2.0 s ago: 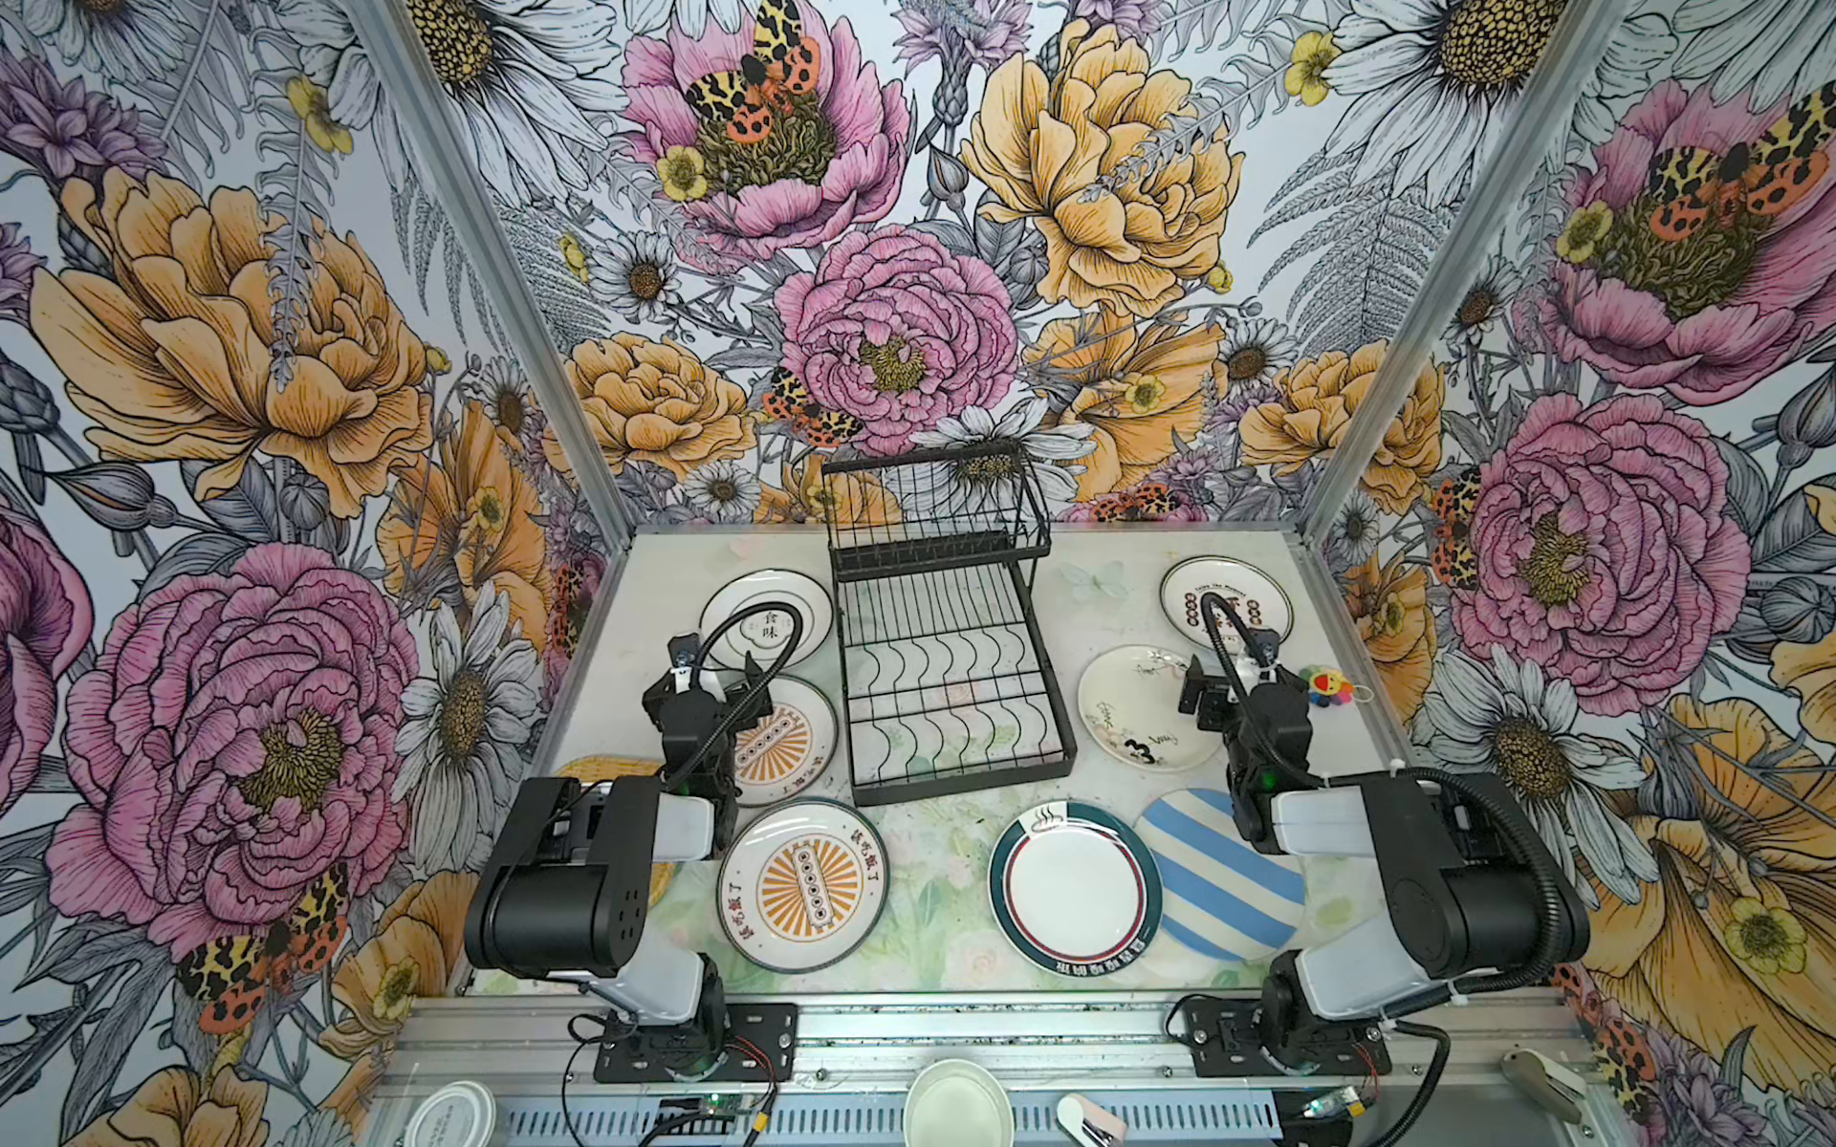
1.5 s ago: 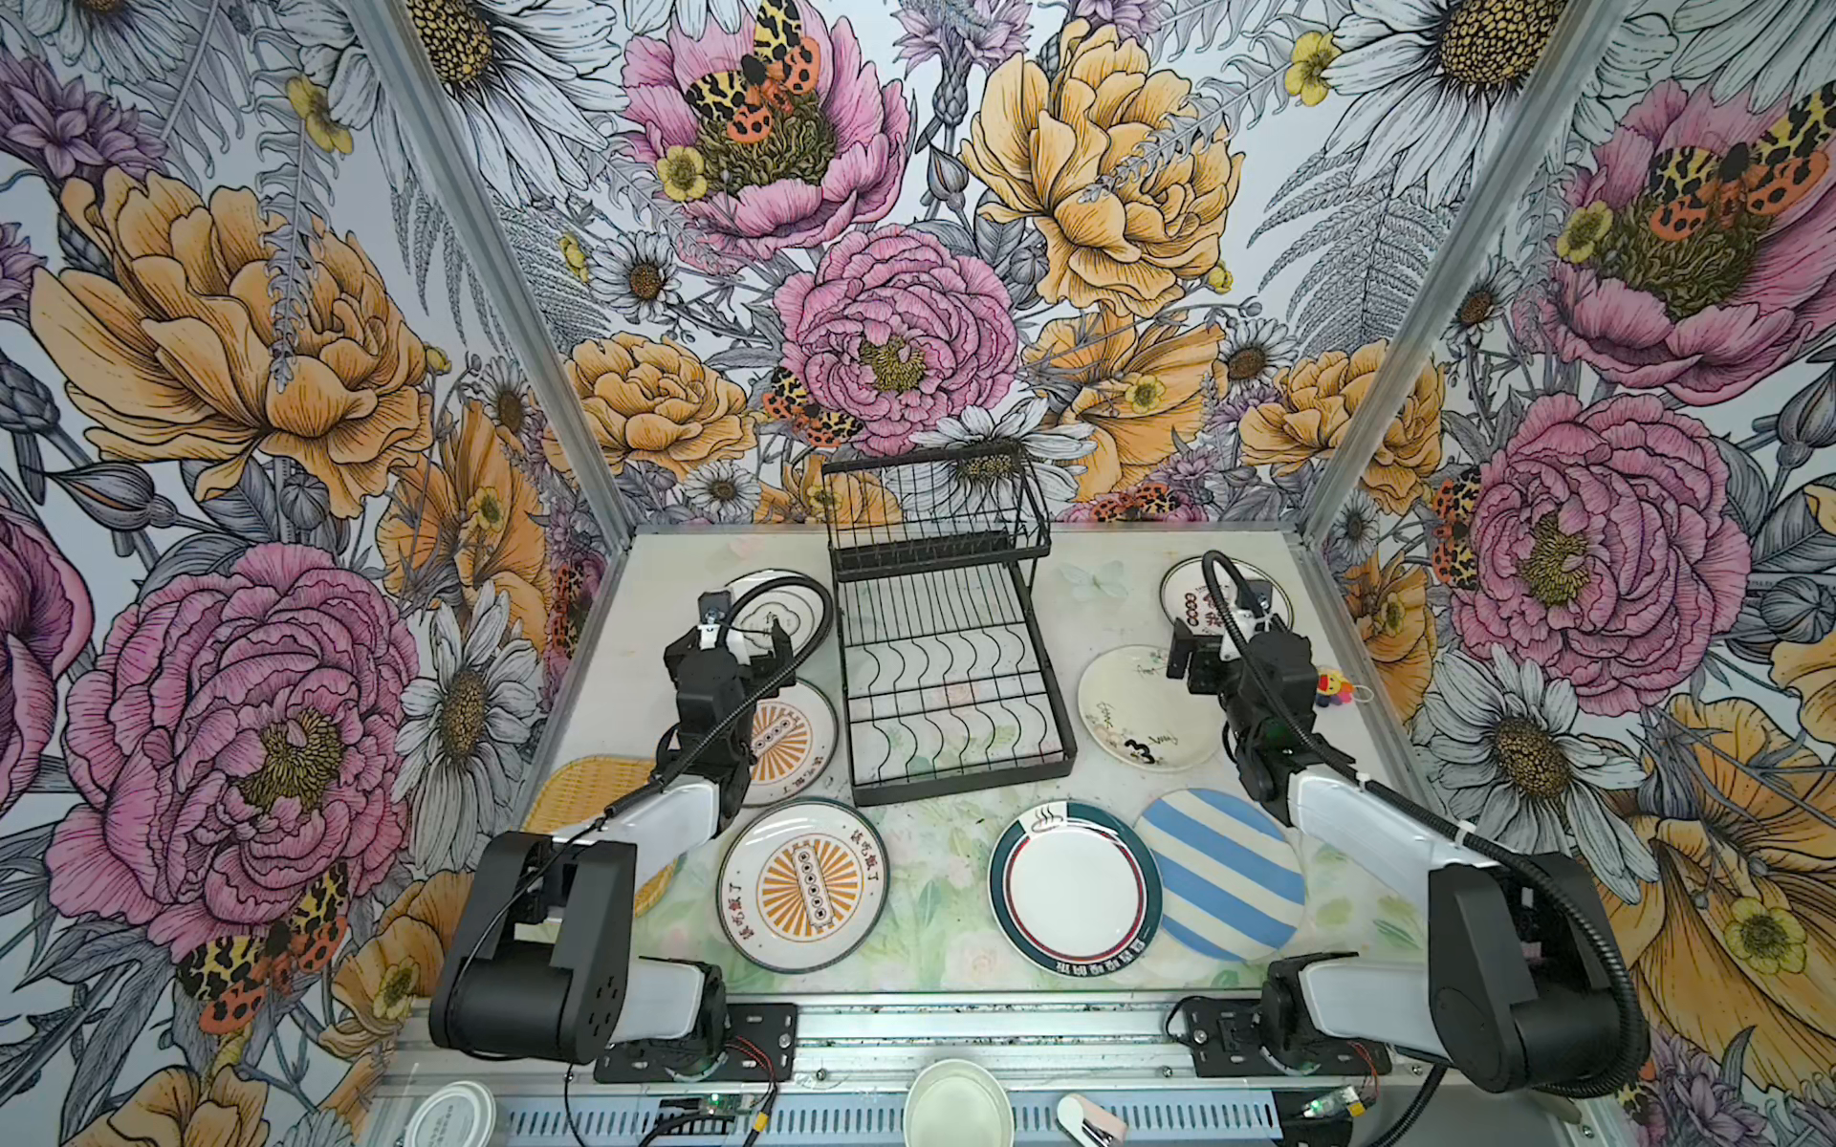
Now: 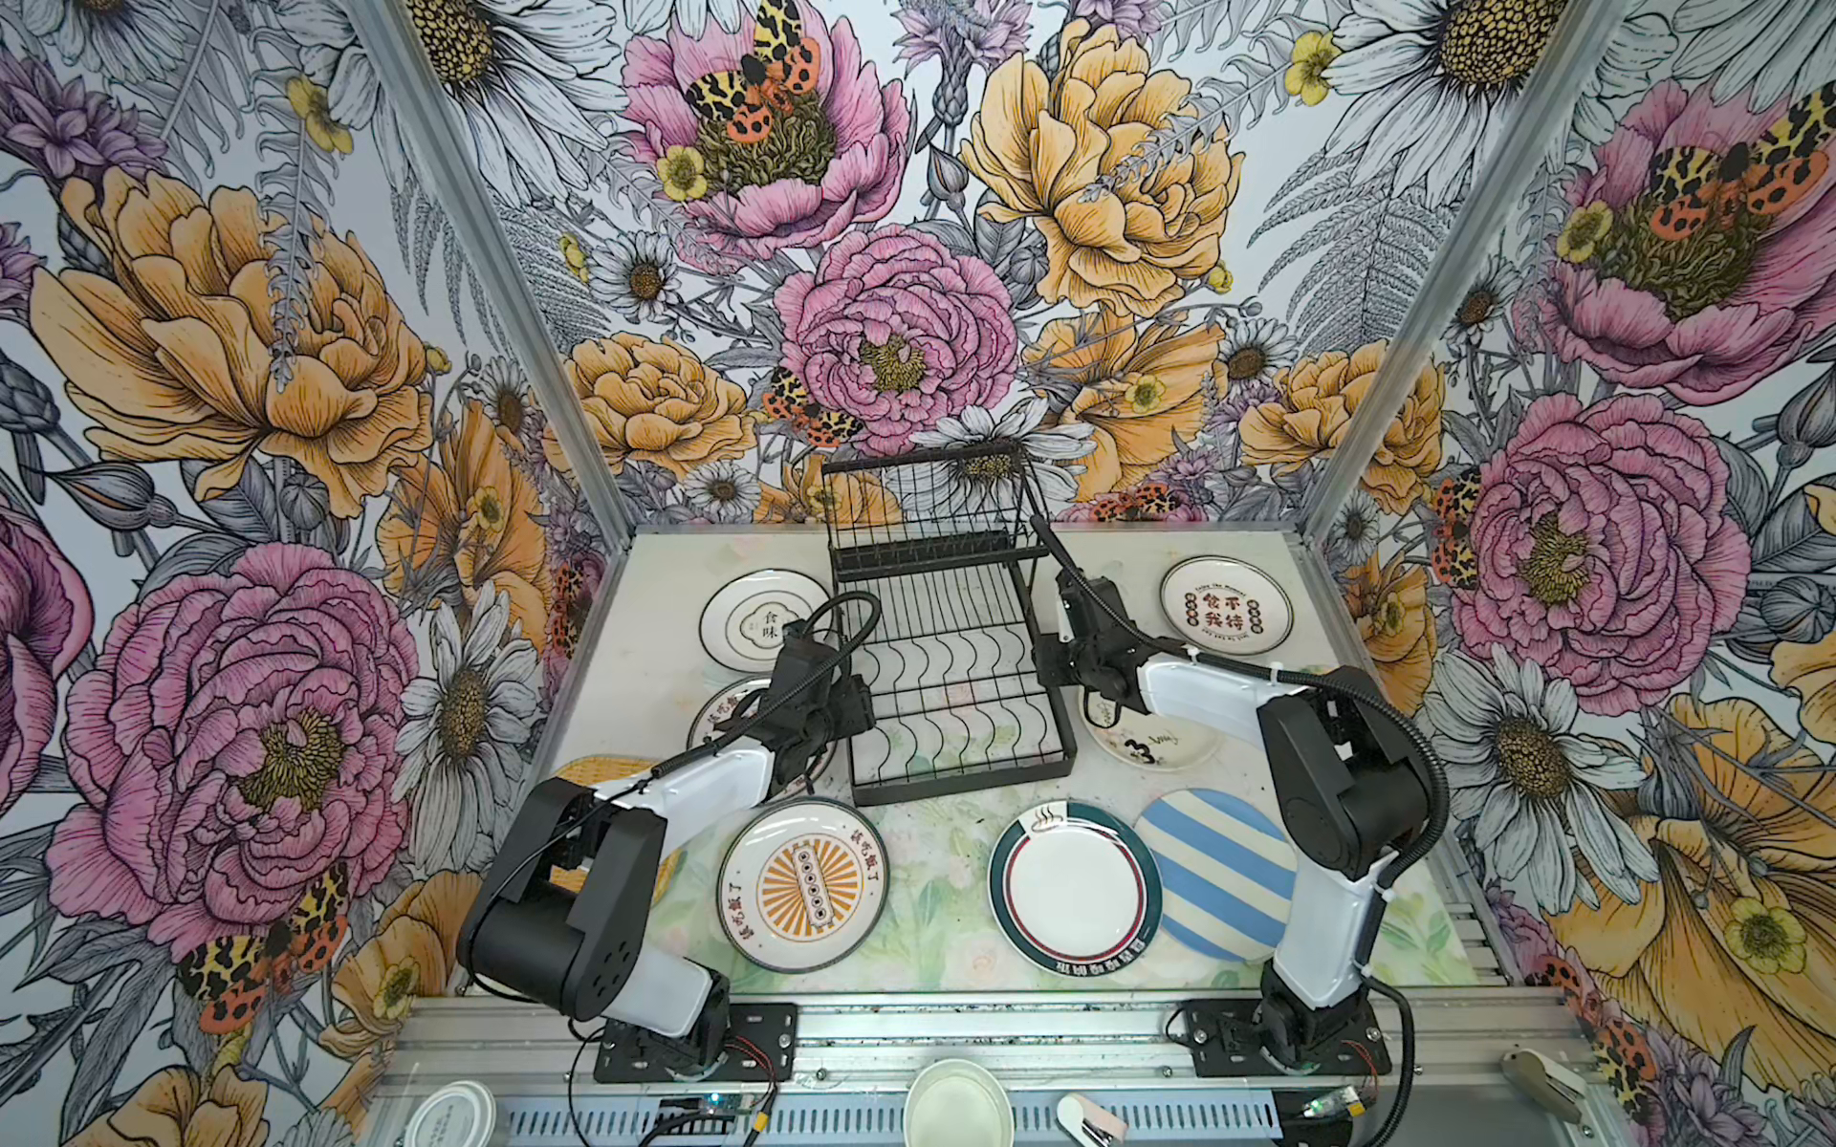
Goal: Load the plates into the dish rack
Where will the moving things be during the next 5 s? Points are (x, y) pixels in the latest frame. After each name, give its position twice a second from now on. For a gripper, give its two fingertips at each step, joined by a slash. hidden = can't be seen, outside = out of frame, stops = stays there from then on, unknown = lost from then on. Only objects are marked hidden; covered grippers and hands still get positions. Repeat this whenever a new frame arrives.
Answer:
white plate with green rim: (1073, 886) (1073, 886) (1073, 886) (1073, 886) (1073, 886) (1073, 886) (1064, 889) (1033, 889) stops
robot's left gripper: (825, 705)/(869, 693) (824, 703)/(869, 690) (846, 723)/(891, 711) (845, 727)/(893, 714) (869, 741)/(921, 732) (880, 758)/(935, 752) (885, 784)/(941, 782) (891, 816)/(946, 816) (886, 831)/(941, 830) stops
robot's right gripper: (1034, 653)/(1062, 651) (1043, 650)/(1070, 646) (1048, 640)/(1076, 637) (1046, 643)/(1086, 639) (1096, 768)/(1146, 778) (1107, 852)/(1158, 870) (1097, 869)/(1149, 885) (1040, 841)/(1089, 849) (1074, 870)/(1117, 881) (1078, 893)/(1122, 906) (1067, 881)/(1099, 890)

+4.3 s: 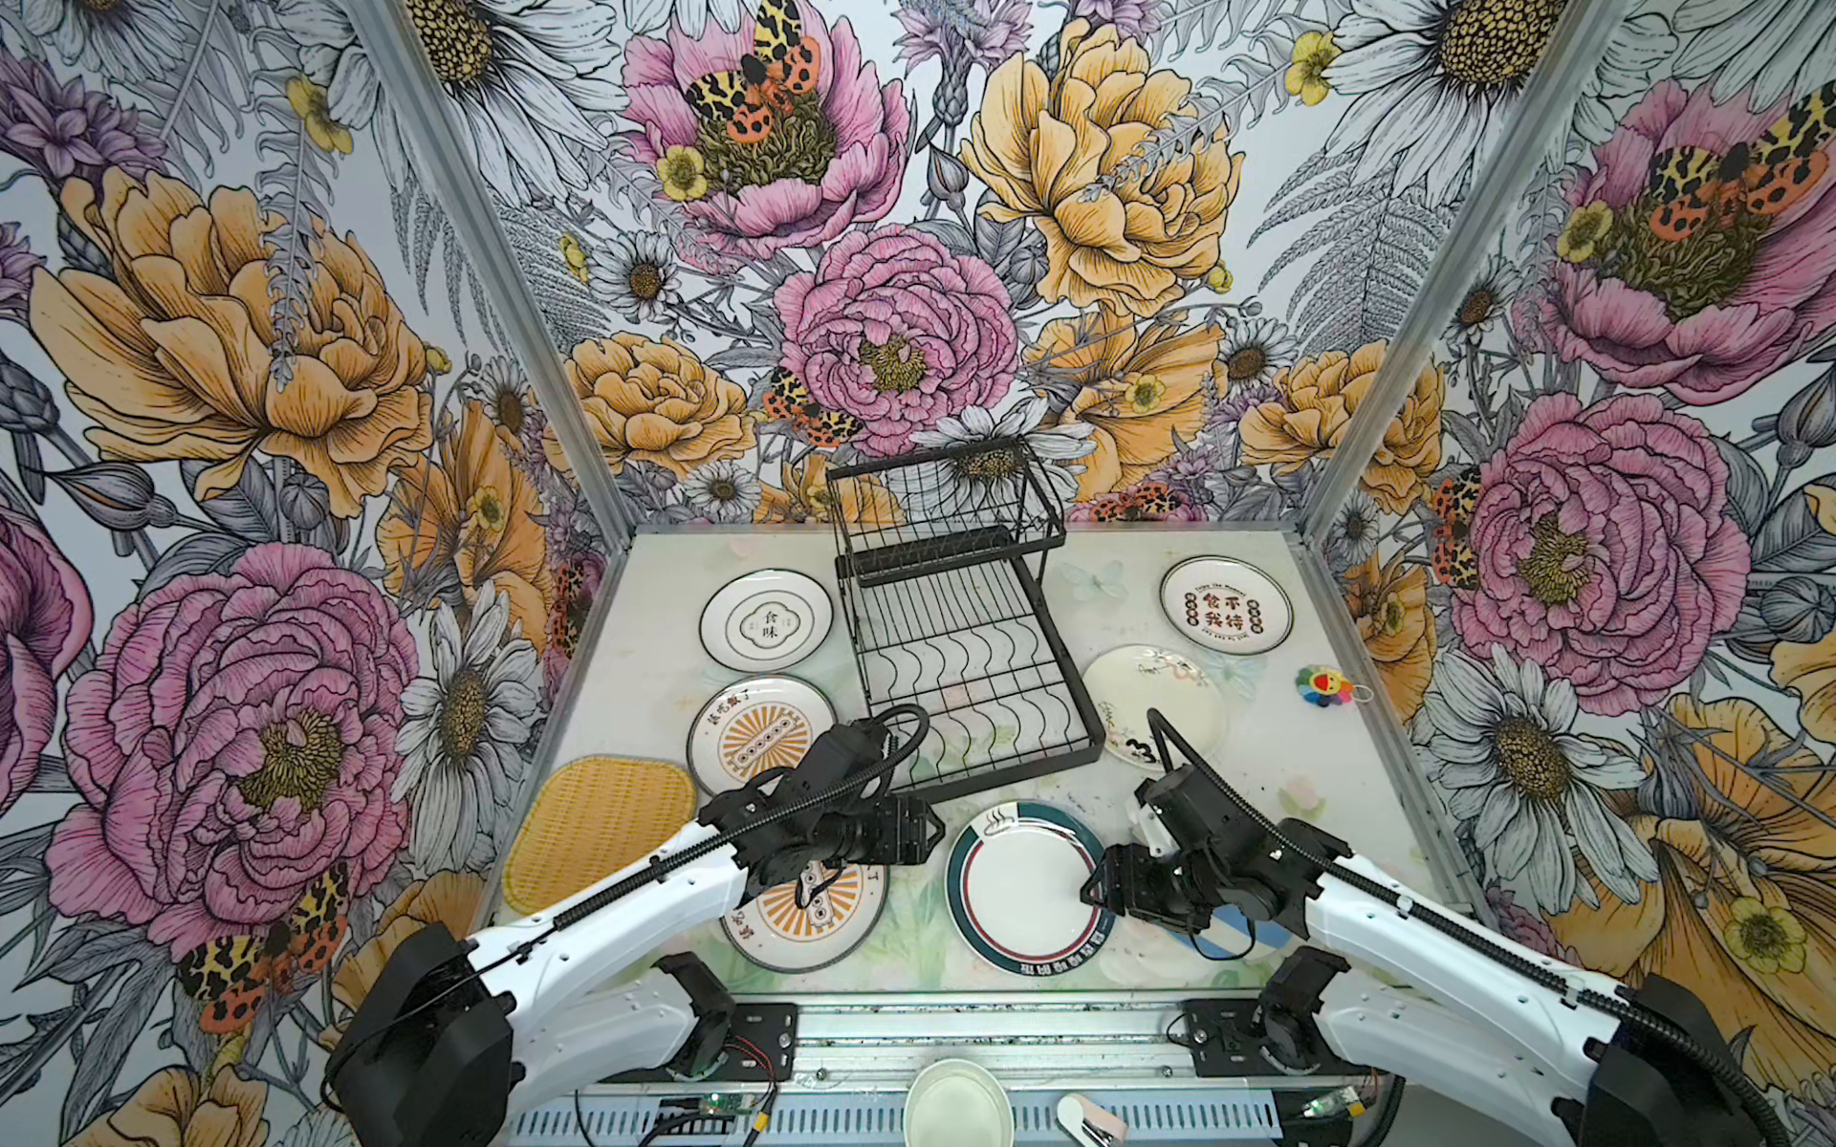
white plate with green rim: (1030, 889) (1028, 889) (1011, 886) (990, 883) (991, 849) (992, 814) (999, 778) (1003, 749) (1008, 703) (1051, 553) (1070, 459)
robot's left gripper: (888, 832)/(943, 832) (886, 837)/(942, 836) (884, 849)/(940, 846) (884, 846)/(940, 844) (885, 832)/(940, 826) (917, 811)/(940, 809) (940, 766)/(943, 765) (954, 742)/(956, 741) (904, 745)/(943, 734) (852, 730)/(906, 715) (846, 723)/(902, 708)
robot's right gripper: (1083, 897)/(1128, 910) (1069, 884)/(1106, 895) (1067, 882)/(1086, 887) (1056, 875)/(1058, 876) (1075, 871)/(1076, 872) (1061, 809)/(1063, 810) (1050, 780)/(1062, 783) (1037, 753)/(1041, 754) (1035, 709)/(1039, 710) (1085, 555)/(1092, 555) (1104, 454)/(1113, 454)

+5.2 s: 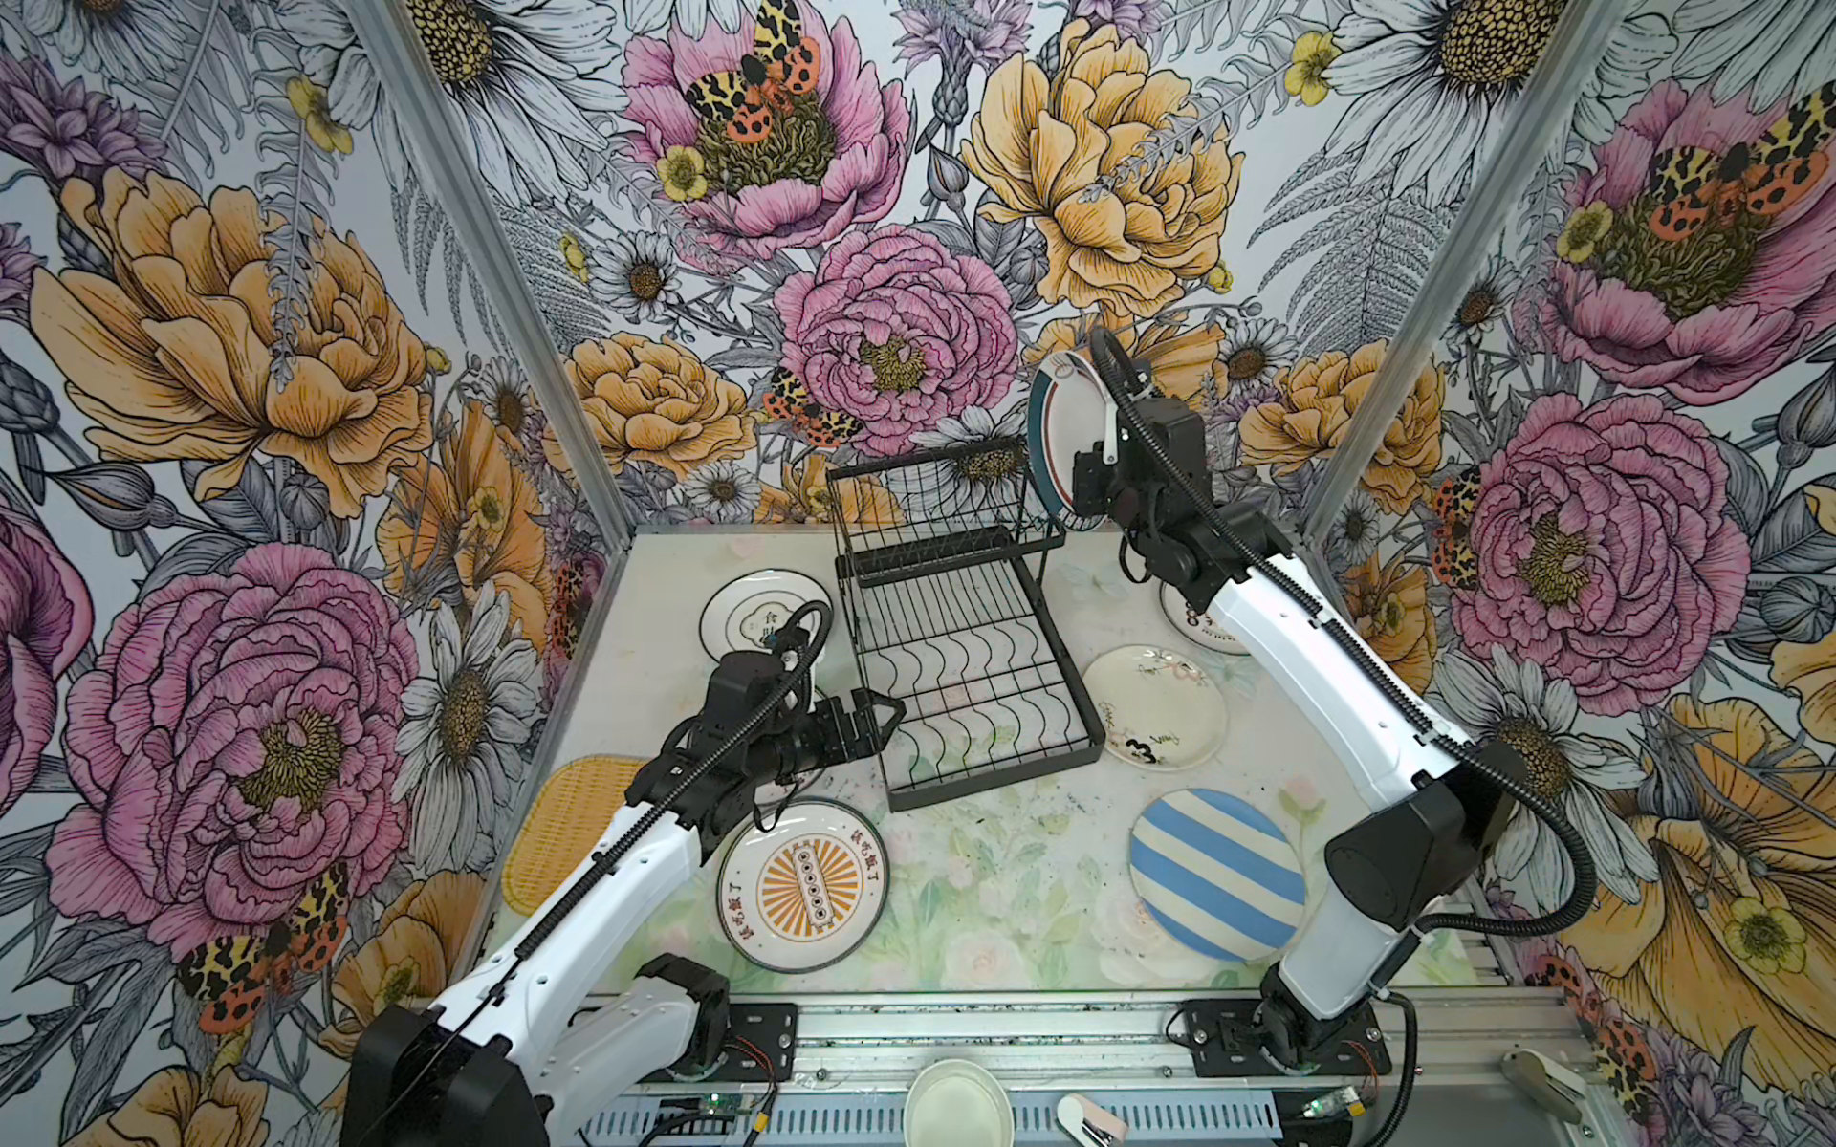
white plate with green rim: (1070, 439) (1050, 427) (1040, 439) (1033, 451) stops
robot's left gripper: (845, 723)/(902, 708) (844, 726)/(900, 709) (842, 725)/(898, 707) (839, 725)/(896, 707) (839, 726)/(895, 708) (838, 727)/(894, 709) (828, 727)/(885, 708) (834, 736)/(893, 717) (852, 748)/(911, 733) (862, 761)/(922, 749) (864, 765)/(924, 752)
robot's right gripper: (1098, 447)/(1106, 446) (1074, 428)/(1082, 428) (1063, 444)/(1070, 442) (1052, 451)/(1060, 450) (1049, 462)/(1057, 460) (1050, 452)/(1078, 448) (1073, 484)/(1131, 479) (1146, 638)/(1200, 650) (1221, 767)/(1280, 807) (1245, 790)/(1305, 843) (1227, 788)/(1282, 842)

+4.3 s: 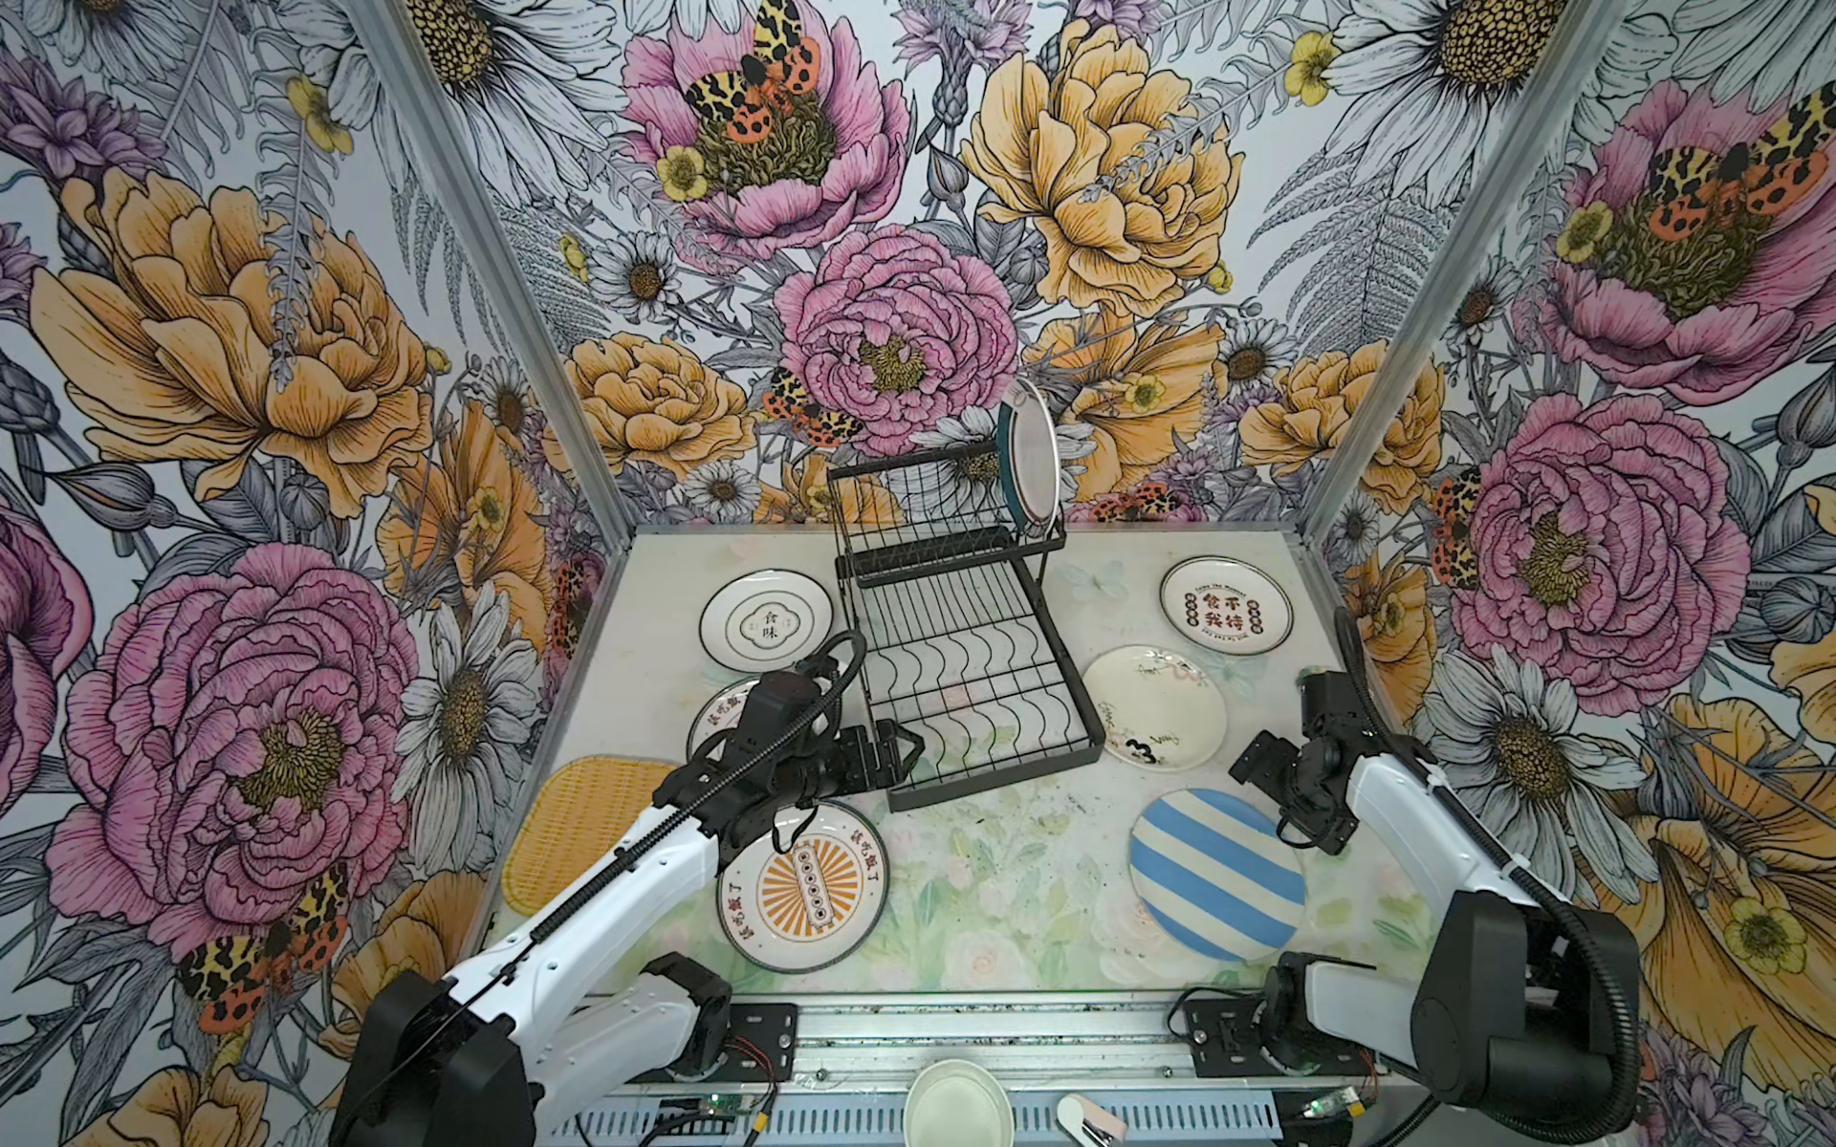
blue and white striped plate: (1216, 875) (1201, 877) (1186, 880) (1170, 883) (1120, 883) (1073, 884) (1047, 886) (1047, 886) (1042, 886) (1038, 886) (1028, 882)
robot's left gripper: (862, 757)/(922, 744) (863, 764)/(923, 751) (867, 767)/(927, 755) (868, 768)/(928, 756) (890, 785)/(950, 776) (913, 805)/(973, 802) (940, 860)/(988, 861) stops
robot's right gripper: (1244, 776)/(1307, 826) (1233, 792)/(1291, 845) (1187, 782)/(1239, 834) (1210, 815)/(1256, 875) (1168, 820)/(1213, 879) (1095, 817)/(1144, 866) (1083, 827)/(1137, 858) (1087, 853)/(1142, 878) (1083, 861)/(1137, 884) (1064, 868)/(1114, 889) (1052, 861)/(1099, 884)

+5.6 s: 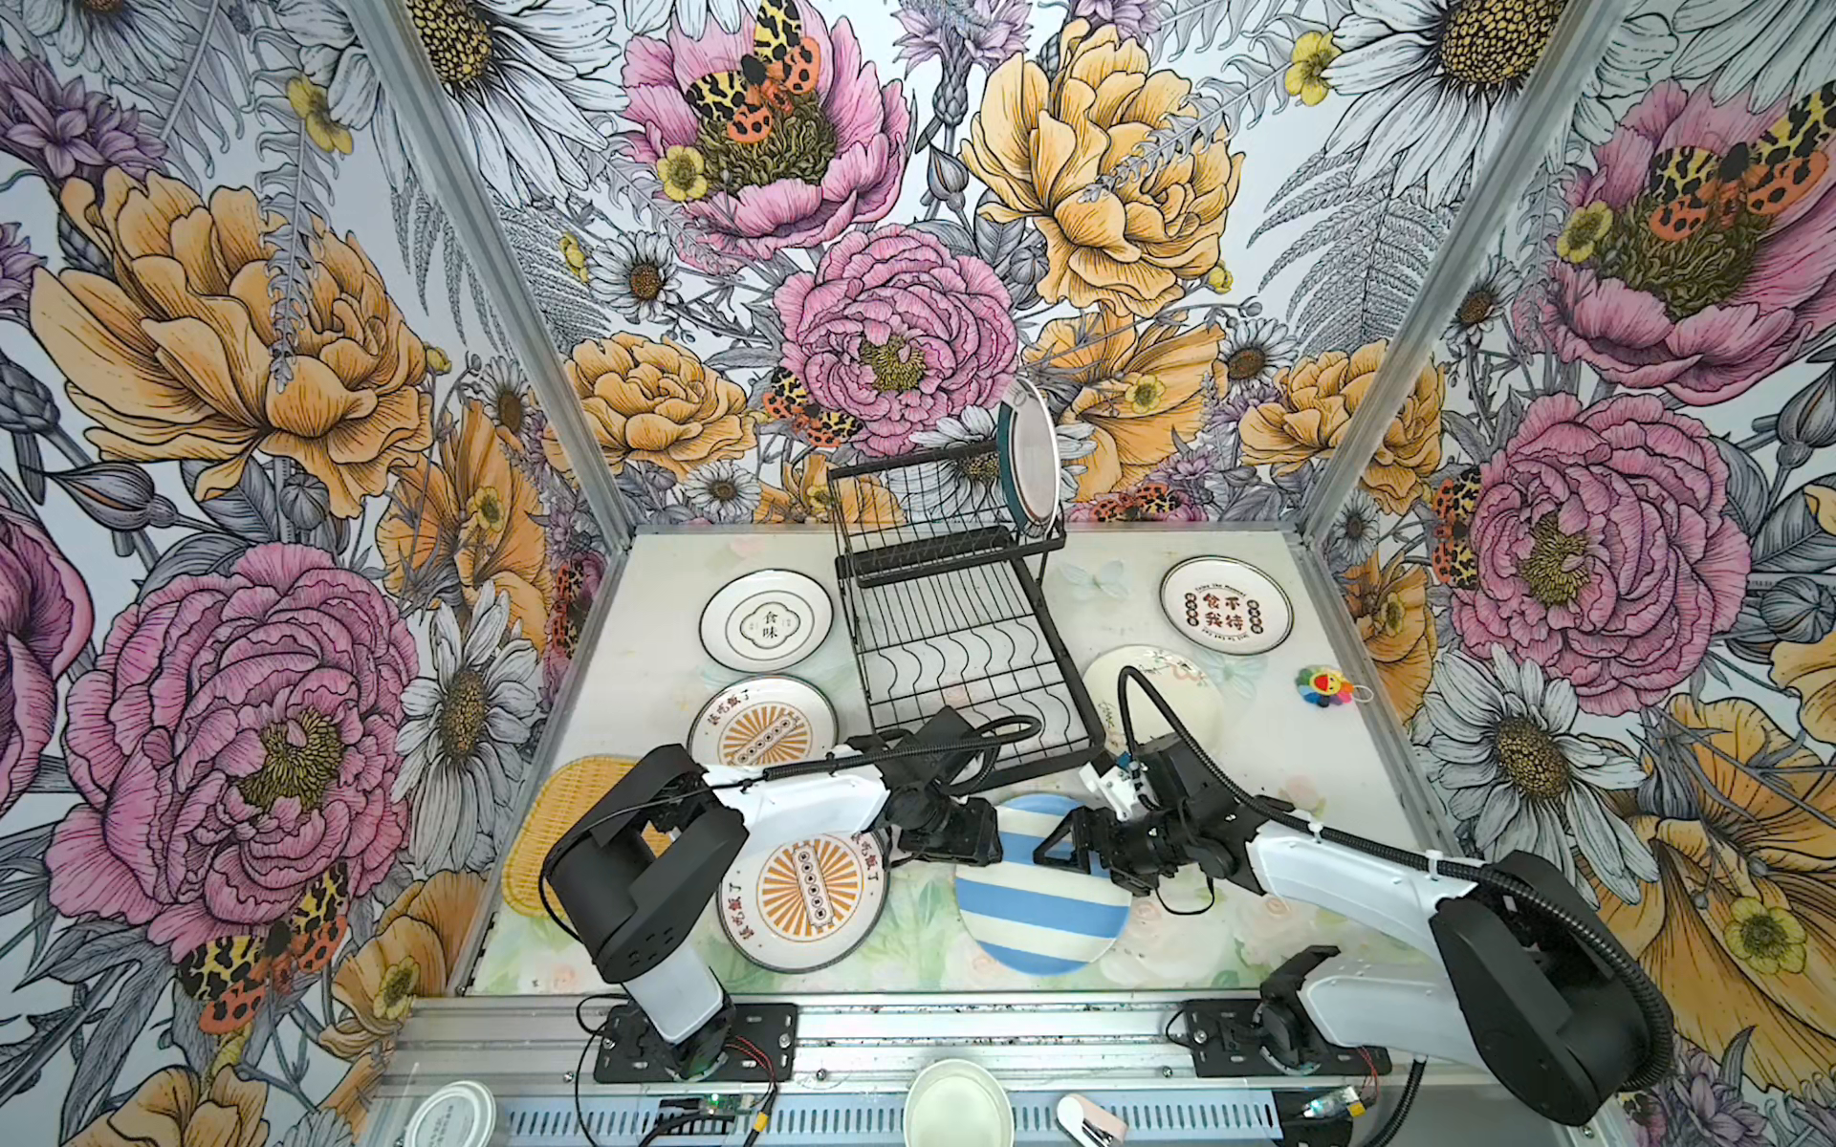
blue and white striped plate: (1041, 883) (1037, 883) (1049, 878) (1088, 778) (1106, 587) (1054, 491) (1012, 444) (1004, 444) (1004, 447) (1001, 461) (1001, 462)
robot's left gripper: (966, 855)/(1002, 859) (964, 855)/(1005, 859) (960, 824)/(1014, 826) (929, 778)/(988, 772) (899, 766)/(960, 753) (890, 762)/(953, 748) (885, 765)/(948, 750) (875, 766)/(937, 749) stops
robot's right gripper: (1035, 860)/(1074, 877) (1054, 873)/(1068, 879) (1067, 866)/(1071, 867) (1113, 773)/(1117, 773) (1129, 581)/(1134, 580) (1079, 483)/(1085, 481) (1027, 442)/(1033, 440) (1020, 436)/(1025, 435) (1021, 436)/(1026, 435) (1020, 454)/(1025, 452) (1014, 459)/(1030, 454)

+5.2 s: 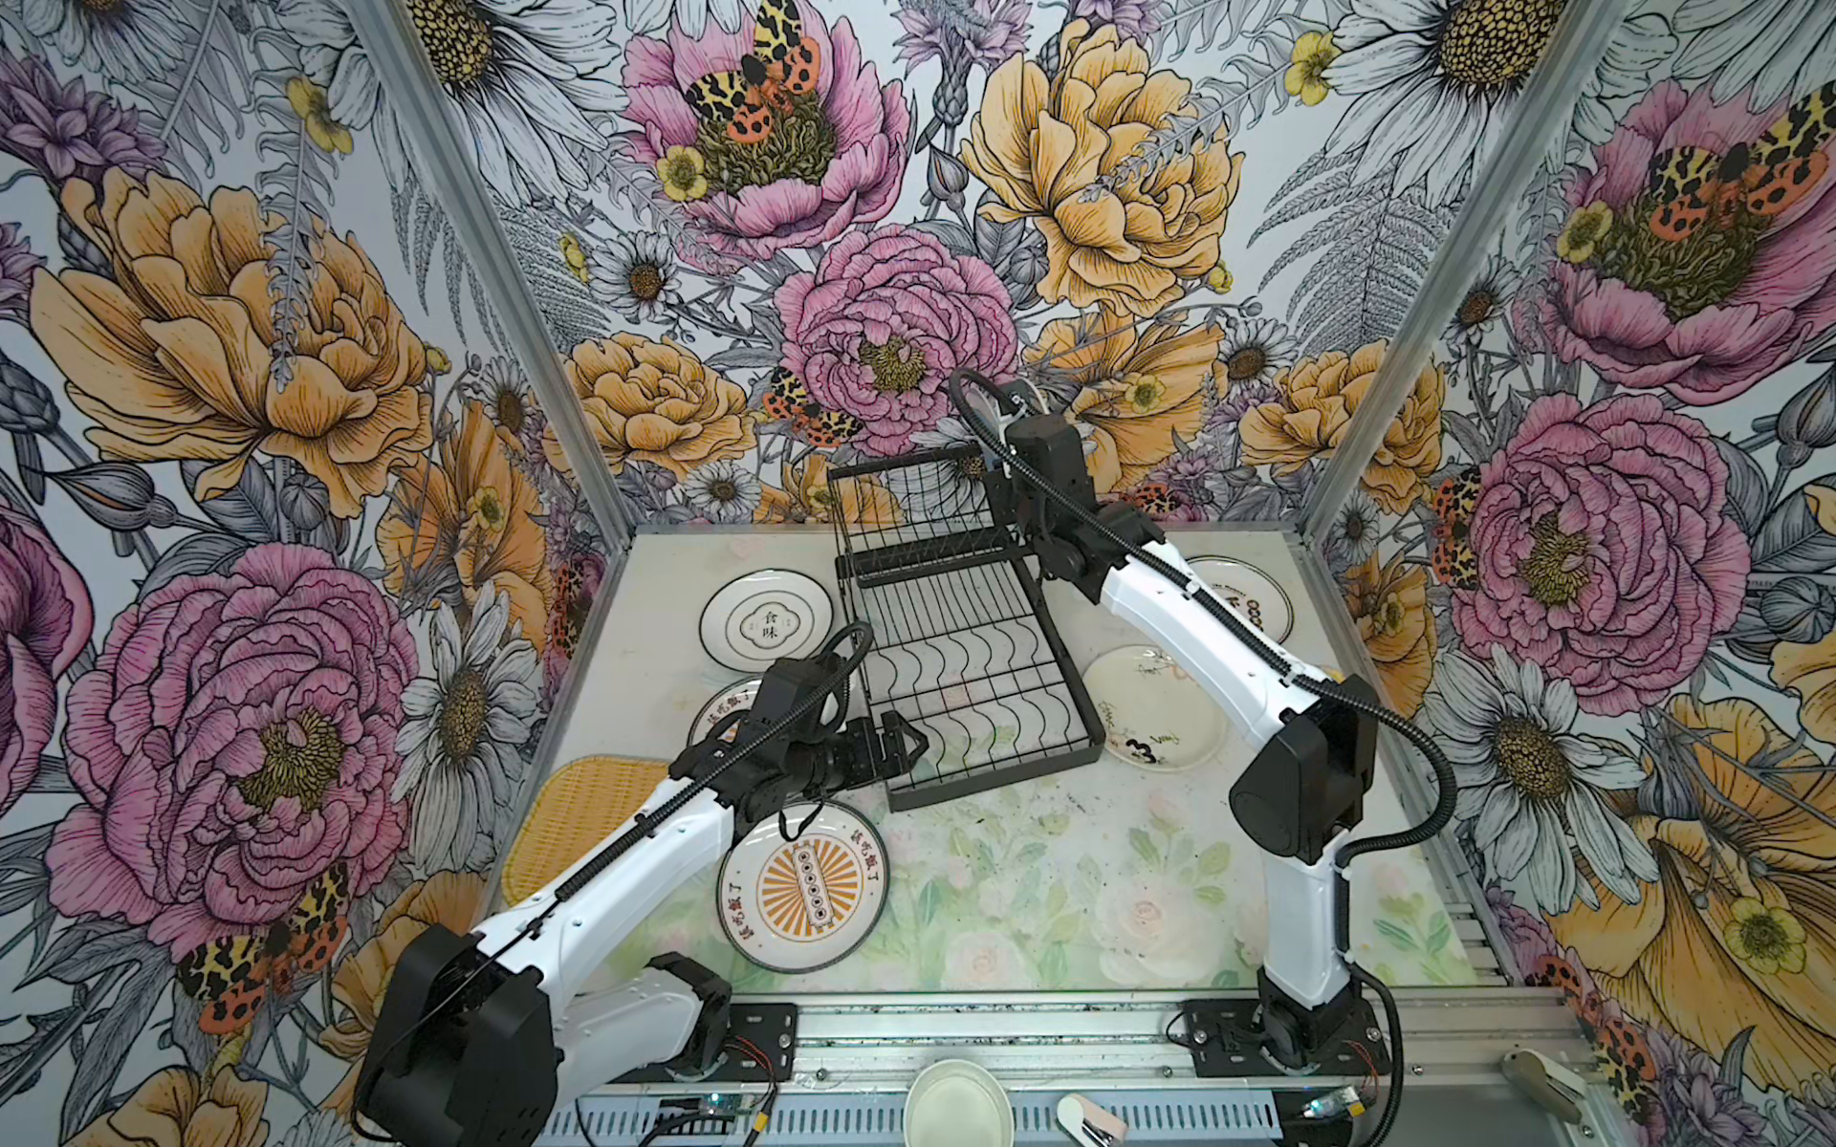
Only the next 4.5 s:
robot's left gripper: (866, 763)/(925, 743) (866, 761)/(924, 740) (864, 760)/(924, 740) (829, 776)/(894, 751) (745, 812)/(816, 773) (712, 832)/(782, 791) (718, 832)/(785, 791) (737, 833)/(804, 794) (769, 837)/(835, 798) (733, 872)/(796, 819)
robot's right gripper: (1013, 457)/(1033, 452) (1029, 450)/(1056, 443) (1042, 450)/(1078, 441) (1052, 472)/(1113, 460) (1063, 586)/(1129, 575) (1075, 611)/(1142, 604) (1081, 611)/(1150, 604) stops

